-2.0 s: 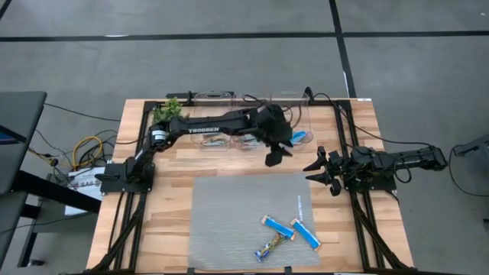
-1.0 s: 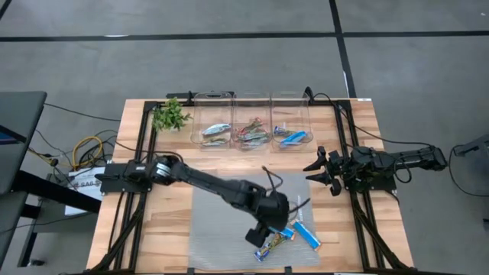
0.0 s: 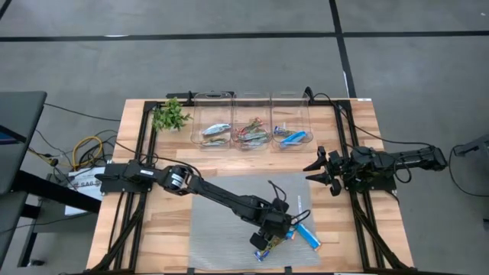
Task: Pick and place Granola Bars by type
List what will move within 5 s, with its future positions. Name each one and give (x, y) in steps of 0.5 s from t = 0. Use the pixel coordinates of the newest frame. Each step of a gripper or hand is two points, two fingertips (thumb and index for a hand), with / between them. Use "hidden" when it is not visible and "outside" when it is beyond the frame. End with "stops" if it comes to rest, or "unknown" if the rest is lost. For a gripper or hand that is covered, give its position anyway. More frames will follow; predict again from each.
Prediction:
blue granola bar: (278, 227) (289, 220) (300, 214) (309, 203) (305, 173) (272, 133) (236, 108) (222, 103) (217, 105) (213, 113) (212, 117)
hand on the right: outside outside outside outside outside outside (237, 273)/(227, 254) (227, 267)/(219, 244) (219, 261)/(213, 237) (226, 269)/(219, 245) outside
robot's left gripper: (280, 226)/(275, 233) (277, 224)/(275, 227) (292, 220)/(291, 220) (310, 206)/(310, 206) (310, 188)/(310, 188) (276, 132)/(276, 132) (226, 110)/(226, 110) (218, 101)/(218, 101) (212, 108)/(213, 110) (212, 109)/(215, 115) (233, 122)/(235, 128)

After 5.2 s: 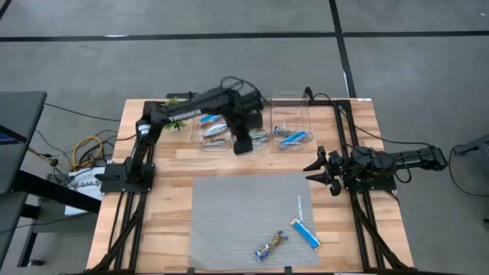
robot's left gripper: (248, 140)/(249, 147) (265, 200)/(261, 209) (259, 230)/(255, 240) (265, 227)/(268, 234) (264, 229)/(267, 236) (268, 229)/(270, 237) (242, 207)/(242, 214) (212, 183)/(212, 190) (202, 173)/(201, 181) (196, 169)/(195, 177) (195, 168)/(194, 176)

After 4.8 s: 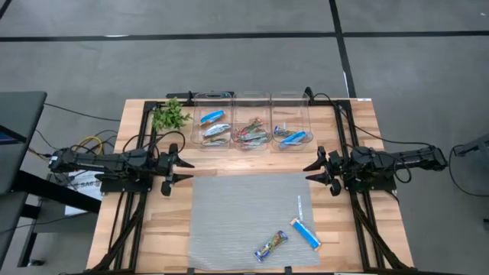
blue granola bar: (306, 235) (306, 235) (306, 235) (306, 235) (306, 235) (306, 235) (306, 235) (305, 236) (304, 237) (301, 240) (282, 225)
hand on the left: outside outside (425, 65)/(424, 73) (406, 34)/(404, 43) outside outside outside outside outside outside outside
robot's right gripper: (305, 177)/(303, 171) (305, 177)/(303, 171) (305, 177)/(303, 171) (306, 174)/(305, 174) (307, 197)/(308, 193) (307, 227)/(310, 222) (308, 235)/(311, 230) (305, 235)/(308, 230) (303, 237)/(305, 233) (299, 239)/(299, 239) (280, 225)/(280, 225)

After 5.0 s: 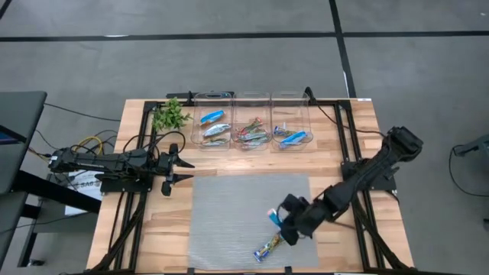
blue granola bar: (282, 225) (251, 186) (242, 142) (227, 121) (216, 113) (213, 121) (215, 133) (215, 138) stops
robot's right gripper: (280, 225)/(280, 225) (250, 183)/(250, 183) (241, 141)/(241, 141) (227, 120)/(227, 120) (213, 111)/(214, 111) (216, 122)/(216, 121) (215, 124)/(217, 119) (212, 126)/(214, 117) (258, 191)/(253, 181) (294, 235)/(286, 223) (291, 232)/(285, 222)

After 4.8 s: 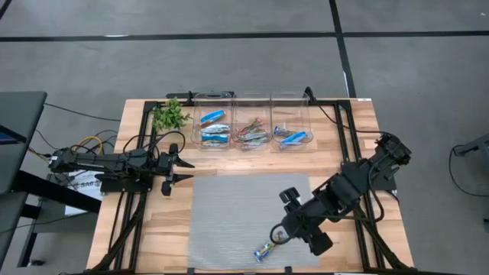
gold and navy granola bar: (270, 246) (270, 246) (270, 246) (271, 249) (269, 249) (245, 230) (232, 160) (249, 95) (278, 77) (287, 95) (289, 106)
robot's right gripper: (295, 234)/(288, 223) (281, 240)/(275, 230) (279, 248)/(273, 239) (275, 250)/(270, 243) (272, 247)/(271, 244) (248, 240)/(247, 237) (224, 163)/(225, 160) (244, 96)/(246, 93) (276, 81)/(279, 80) (289, 98)/(291, 97) (290, 108)/(292, 107)

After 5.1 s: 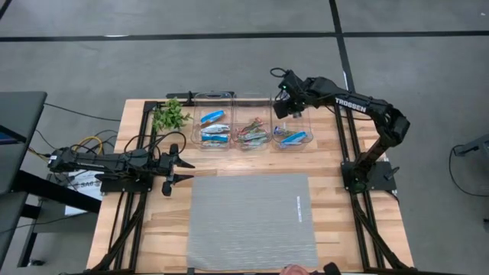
gold and navy granola bar: (290, 108) (289, 120) stops
robot's right gripper: (290, 108)/(293, 107) (283, 106)/(291, 101) (276, 127)/(281, 118) (292, 171)/(292, 161) (300, 179)/(298, 169) stops

